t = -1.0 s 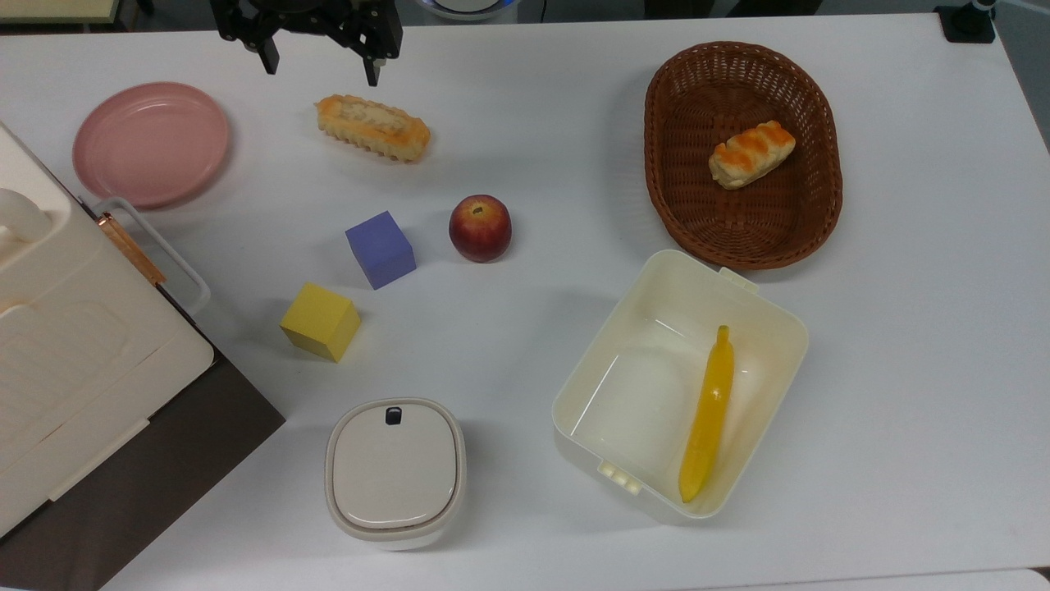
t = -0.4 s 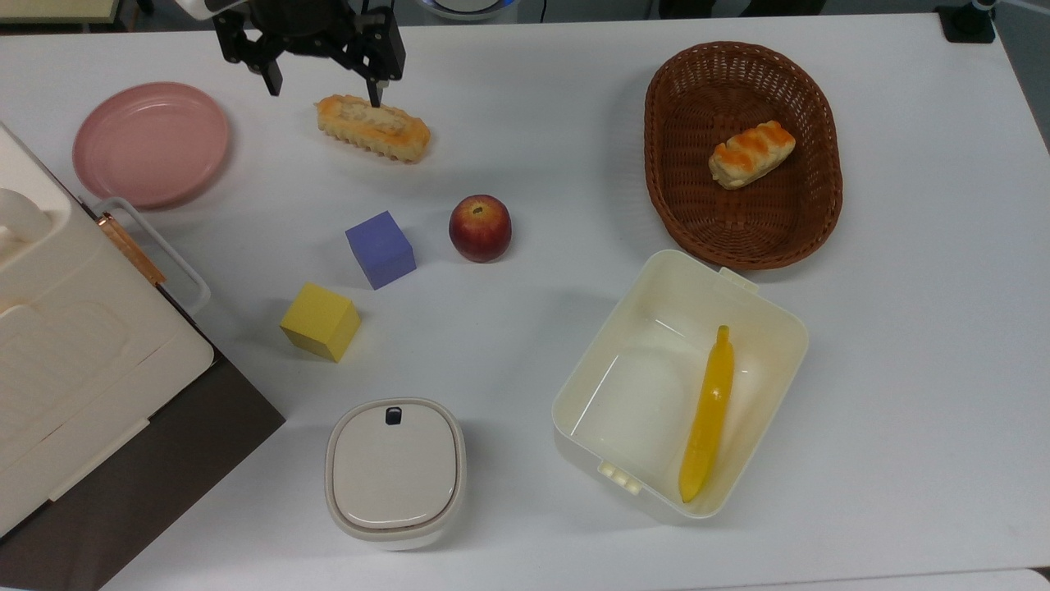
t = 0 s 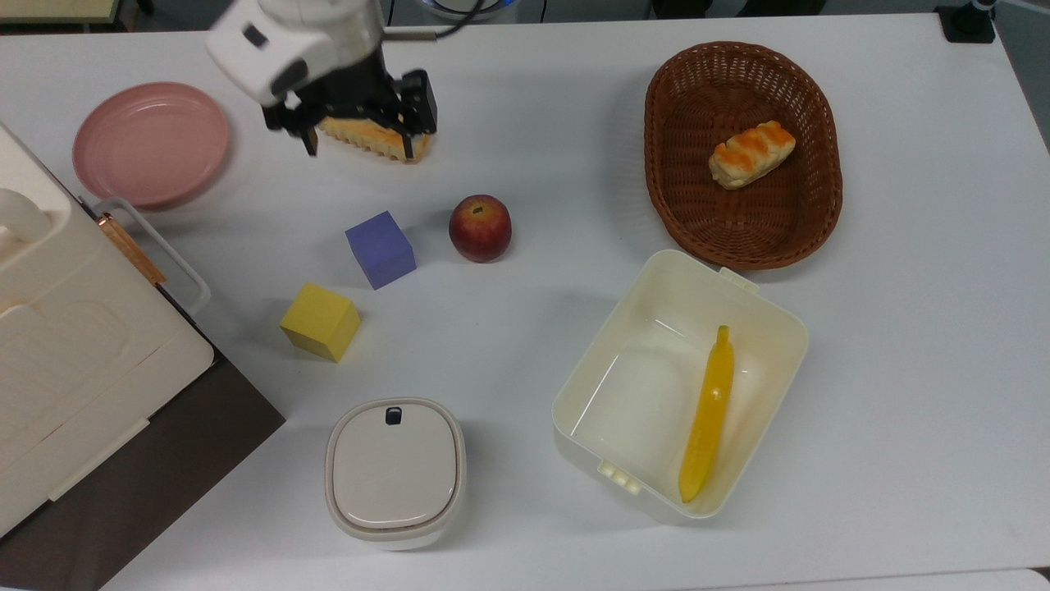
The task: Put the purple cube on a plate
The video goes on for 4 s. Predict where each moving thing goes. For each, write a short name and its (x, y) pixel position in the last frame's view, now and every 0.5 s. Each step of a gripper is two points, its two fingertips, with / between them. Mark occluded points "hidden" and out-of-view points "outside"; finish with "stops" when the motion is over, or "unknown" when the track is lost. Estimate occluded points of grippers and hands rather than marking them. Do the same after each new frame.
purple cube: (381, 250) (381, 250) (381, 250) (380, 249) (302, 217) (206, 162) (141, 123) (127, 123) (126, 123)
gripper: (317, 147)/(404, 148) (331, 190)/(408, 177) (348, 230)/(415, 207) (358, 259)/(415, 239) (314, 240)/(357, 229) (176, 167)/(221, 156) (106, 112)/(159, 101) (115, 111)/(190, 93) (245, 115)/(330, 113)

